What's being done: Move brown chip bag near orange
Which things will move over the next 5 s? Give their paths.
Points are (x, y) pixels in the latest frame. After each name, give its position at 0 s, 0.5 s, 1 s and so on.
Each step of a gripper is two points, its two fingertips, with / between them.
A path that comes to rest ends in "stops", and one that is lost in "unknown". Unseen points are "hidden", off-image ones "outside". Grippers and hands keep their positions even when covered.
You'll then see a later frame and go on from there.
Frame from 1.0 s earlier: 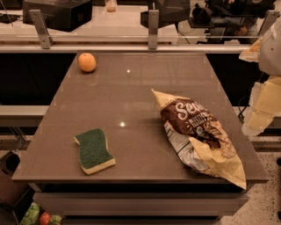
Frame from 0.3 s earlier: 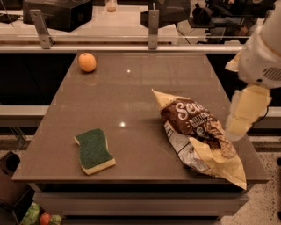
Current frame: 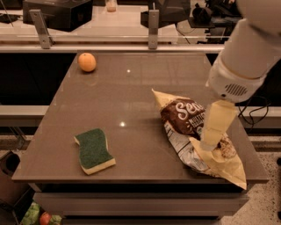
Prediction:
brown chip bag: (200, 136) (202, 137) (203, 137) (203, 138) (204, 137) (204, 134) (204, 132) (204, 107) (203, 82) (188, 60) (173, 43)
robot gripper: (207, 148)/(208, 85) (187, 161)/(194, 104) (181, 163)/(190, 116) (182, 159)/(191, 125) (183, 153)/(192, 127) (185, 147)/(193, 127) (187, 142)/(193, 127) (187, 117)/(194, 104) (188, 92)/(194, 80) (174, 70)/(181, 60) (160, 53)/(167, 43)

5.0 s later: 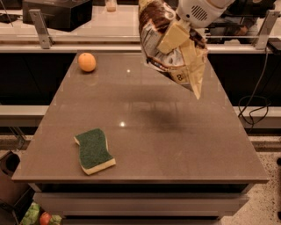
brown chip bag: (173, 43) (164, 36) (159, 33) (146, 31) (138, 32) (131, 34) (126, 35) (125, 35) (123, 36) (122, 44) (119, 66)
robot gripper: (160, 53)/(167, 43) (152, 45)/(158, 36) (147, 42)/(153, 33) (135, 37)/(141, 30) (127, 38)/(133, 31) (121, 40)/(126, 32) (115, 40)/(120, 32) (114, 40)/(119, 33) (113, 41)/(118, 33) (112, 44)/(117, 32) (108, 53)/(117, 29)

